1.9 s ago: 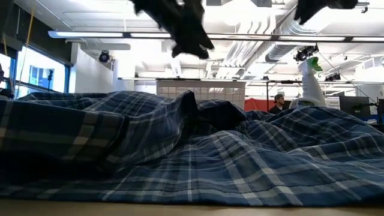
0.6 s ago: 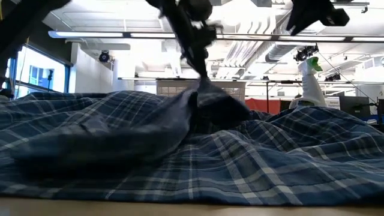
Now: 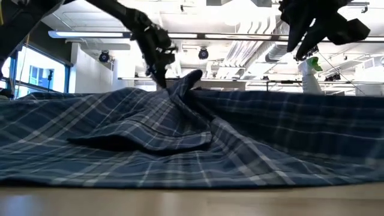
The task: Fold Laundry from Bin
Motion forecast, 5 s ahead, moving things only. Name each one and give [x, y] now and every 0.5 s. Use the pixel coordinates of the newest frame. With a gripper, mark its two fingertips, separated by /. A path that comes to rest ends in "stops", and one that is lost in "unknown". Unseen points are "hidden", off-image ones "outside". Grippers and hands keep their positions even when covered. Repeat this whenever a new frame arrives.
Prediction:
blue plaid shirt: [192, 139] [183, 142] [183, 143] [183, 141] [183, 141] [187, 142] [191, 142] [195, 143] [198, 143] [204, 141] [207, 145]
robot's left gripper: [165, 90]/[165, 90] [169, 89]/[169, 89] [173, 88]/[173, 88] [217, 54]/[217, 54] [210, 52]/[210, 52] [208, 54]/[208, 54] [223, 40]/[223, 40] [230, 49]/[230, 47] [239, 86]/[242, 85] [247, 59]/[247, 59] [209, 71]/[209, 71]
robot's right gripper: [290, 52]/[297, 57] [377, 110]/outside outside outside outside outside outside outside outside outside outside

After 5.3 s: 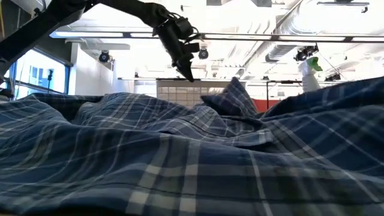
blue plaid shirt: [198, 153] [196, 155] [195, 156] [203, 149] [213, 142] [219, 137] [220, 133] [222, 146] [212, 152] [205, 157] [205, 157]
robot's left gripper: [192, 80]/[192, 80] [221, 71]/[223, 68] [237, 104]/[240, 101] [217, 52]/[217, 52] [178, 59]/[178, 59] [191, 65]/[191, 65] [236, 39]/[236, 39] [206, 63]/[206, 63] [180, 86]/[180, 86] [197, 90]/[198, 89] [199, 118]/[206, 115]

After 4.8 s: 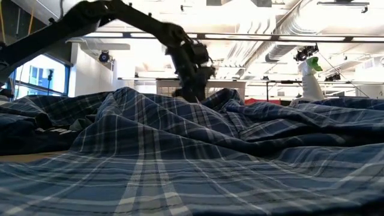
robot's left gripper: [198, 110]/[204, 107] [212, 122]/[216, 119] [215, 91]/[215, 91] [211, 71]/[211, 71] [203, 79]/[203, 79] [202, 84]/[202, 84] [175, 91]/[177, 92] [188, 85]/[190, 83] [212, 108]/[212, 106] [185, 115]/[185, 115] [194, 89]/[194, 89]
robot's right gripper: outside outside outside outside outside outside outside outside [310, 122]/[318, 125] outside outside

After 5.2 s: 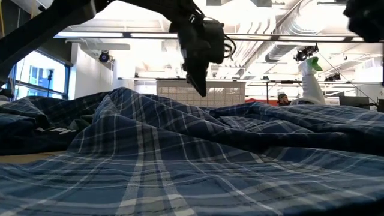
robot's left gripper: [203, 97]/[203, 94] [202, 118]/[202, 118] [185, 88]/[185, 88] [168, 96]/[172, 94] [176, 112]/[180, 111] [176, 120]/[180, 120] [176, 127]/[177, 127] [181, 101]/[181, 101] [164, 94]/[164, 94] [173, 96]/[174, 95] [181, 109]/[188, 105]
robot's right gripper: outside [375, 91]/outside [375, 92]/outside [375, 92]/outside [376, 95]/outside [376, 95]/outside [375, 93]/outside [375, 93]/outside [375, 93]/outside [374, 91]/outside [370, 95]/outside

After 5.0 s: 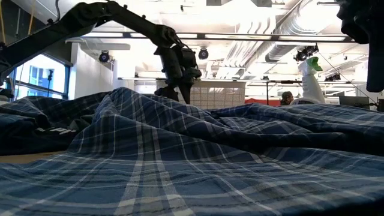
blue plaid shirt: [204, 159] [204, 159] [206, 153] [205, 155] [207, 154] [209, 151] [208, 153] [205, 155] stops
robot's left gripper: [181, 109]/[188, 105] [183, 118]/[186, 117] [186, 70]/[186, 70] [185, 85]/[185, 85] [187, 85]/[187, 85] [184, 60]/[184, 60] [181, 86]/[181, 86] [174, 90]/[174, 90] [171, 102]/[171, 101] [171, 96]/[176, 93] [167, 114]/[173, 112]
robot's right gripper: [370, 95]/outside [369, 94]/outside [369, 90]/outside [368, 93]/[380, 113] outside outside outside outside outside outside outside

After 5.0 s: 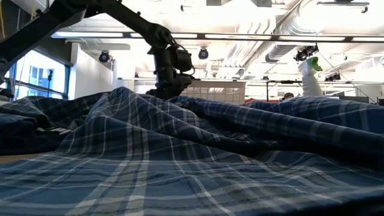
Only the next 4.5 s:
robot's left gripper: [167, 114]/[173, 112] [187, 100]/[187, 99] [193, 28]/[193, 28] [186, 74]/[186, 74] [178, 111]/[183, 110] [193, 104]/[194, 104] [180, 70]/[180, 70] [164, 120]/[170, 117] [192, 101]/[192, 101] [182, 62]/[182, 62]

